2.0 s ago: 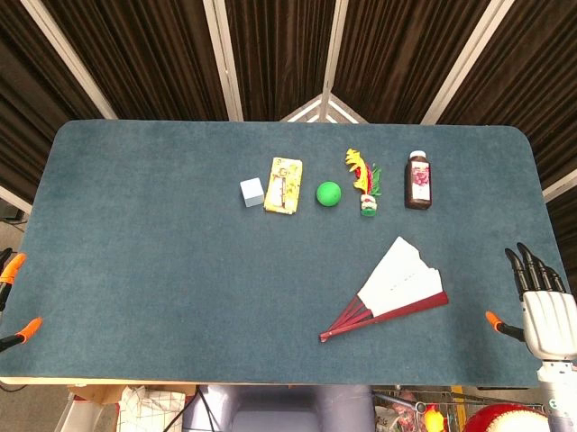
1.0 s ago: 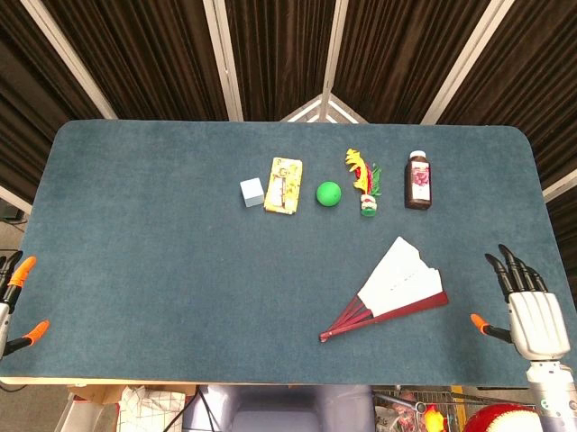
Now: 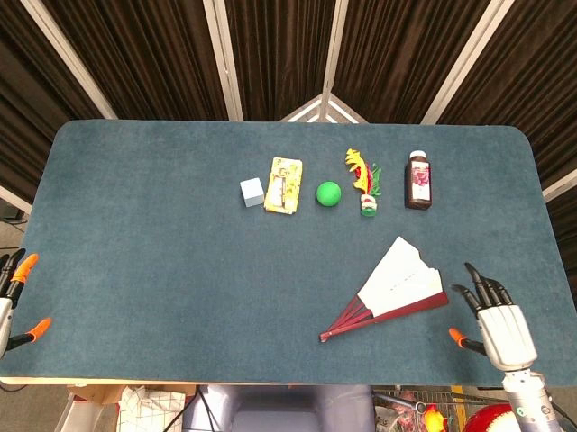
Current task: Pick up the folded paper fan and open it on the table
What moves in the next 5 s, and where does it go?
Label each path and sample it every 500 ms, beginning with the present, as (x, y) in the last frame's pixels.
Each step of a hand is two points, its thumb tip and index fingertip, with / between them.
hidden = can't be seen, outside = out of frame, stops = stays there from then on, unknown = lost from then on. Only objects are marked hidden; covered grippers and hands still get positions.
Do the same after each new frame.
white paper folding fan with red ribs: (394, 290) (394, 290) (394, 290) (394, 290) (394, 290) (394, 290) (395, 289) (402, 288) (411, 285) (394, 272) (358, 253)
left robot hand: (50, 319)/(37, 255) (49, 318)/(35, 254) (48, 318)/(34, 254) (49, 317)/(35, 253) (49, 317)/(36, 253) (50, 317)/(37, 253) (52, 317)/(39, 253) (54, 318)/(42, 255) (55, 318)/(43, 255) (58, 318)/(47, 255) (75, 313)/(64, 249)
right robot hand: (450, 329)/(453, 287) (429, 338)/(426, 301) (414, 332)/(412, 301) (409, 329)/(405, 302) (401, 323)/(399, 302) (395, 320)/(393, 302) (393, 318)/(393, 304) (396, 315)/(396, 301) (399, 302)/(401, 290) (396, 282)/(398, 271) (366, 262)/(369, 251)

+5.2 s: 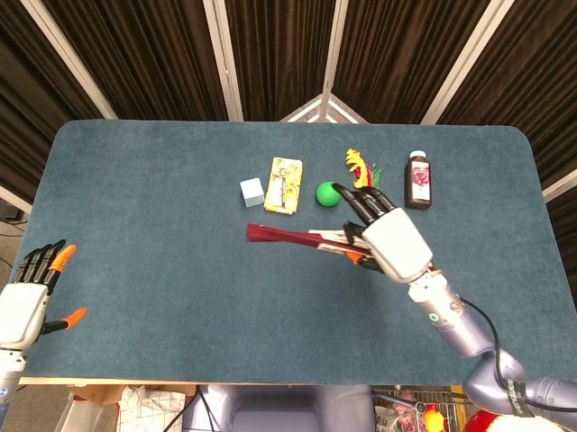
white paper folding fan with red ribs: (338, 244) (260, 268) (207, 290) (187, 296) (184, 298) (191, 296) (194, 299) (198, 295) (198, 295) (202, 293) (207, 291)
left robot hand: (85, 309)/(75, 246) (103, 310)/(92, 245) (127, 309)/(117, 242) (155, 308)/(151, 243) (189, 319)/(195, 260) (202, 311)/(210, 275) (194, 305)/(212, 271) (209, 320)/(222, 262) (217, 316)/(225, 259) (216, 306)/(224, 267) (215, 296)/(222, 277)
right robot hand: (348, 253)/(351, 242) (270, 274)/(272, 263) (221, 293)/(224, 282) (202, 300)/(205, 288) (200, 301)/(203, 290) (208, 300)/(211, 289) (210, 303)/(213, 291) (214, 299)/(217, 287) (215, 299)/(218, 288) (220, 296)/(223, 285) (225, 292)/(230, 281)

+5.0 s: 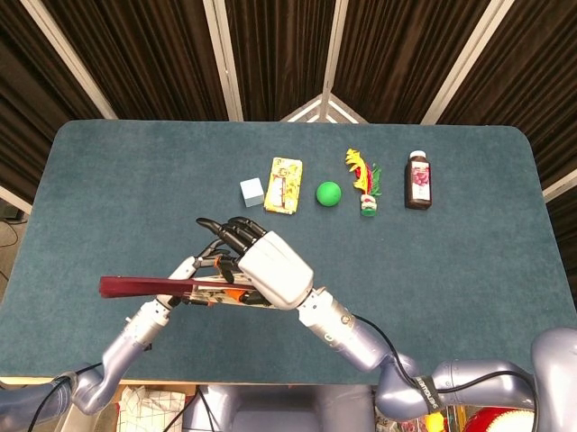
white paper folding fan with red ribs: (207, 291) (232, 259) (243, 237) (252, 221) (272, 207) (291, 202) (298, 217) (314, 217) (335, 214) (342, 211) (326, 189)
left robot hand: (215, 296)/(222, 277) (201, 269)/(206, 255) (177, 244)/(172, 233) (160, 234)/(161, 227) (157, 237)/(160, 227) (168, 243)/(175, 231) (180, 251)/(193, 231) (182, 256)/(201, 222) (176, 260)/(193, 225) (167, 280)/(181, 244) (164, 292)/(176, 255)
right robot hand: (225, 292)/(230, 281) (256, 259)/(262, 250) (288, 238)/(294, 228) (326, 220)/(330, 210) (357, 217)/(358, 206) (377, 225)/(378, 212) (378, 240)/(379, 227) (386, 239)/(380, 211) (405, 226)/(390, 178) (407, 210)/(382, 164) (378, 190)/(350, 132)

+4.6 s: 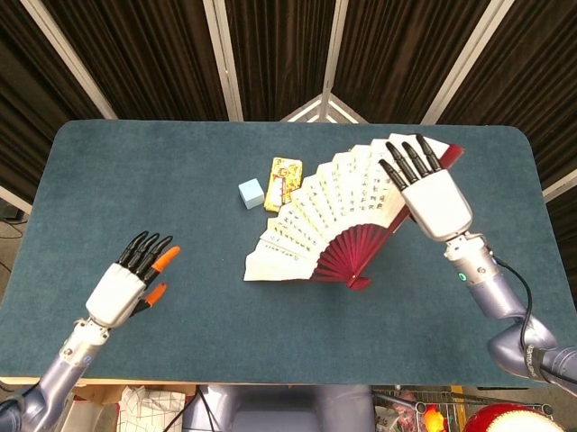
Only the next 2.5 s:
white paper folding fan with red ribs: (343, 210) (322, 184) (318, 190) (333, 227) (335, 234) (335, 234)
left robot hand: (165, 284)/(179, 248) (164, 294)/(175, 257) (166, 297)/(179, 259) (155, 291)/(165, 251) (85, 296)/(85, 247) (44, 311)/(34, 255)
right robot hand: (406, 207)/(380, 161) (371, 185)/(343, 124) (383, 121)/(383, 63) (411, 119)/(427, 49) (436, 219)/(452, 162) (458, 287)/(468, 240)

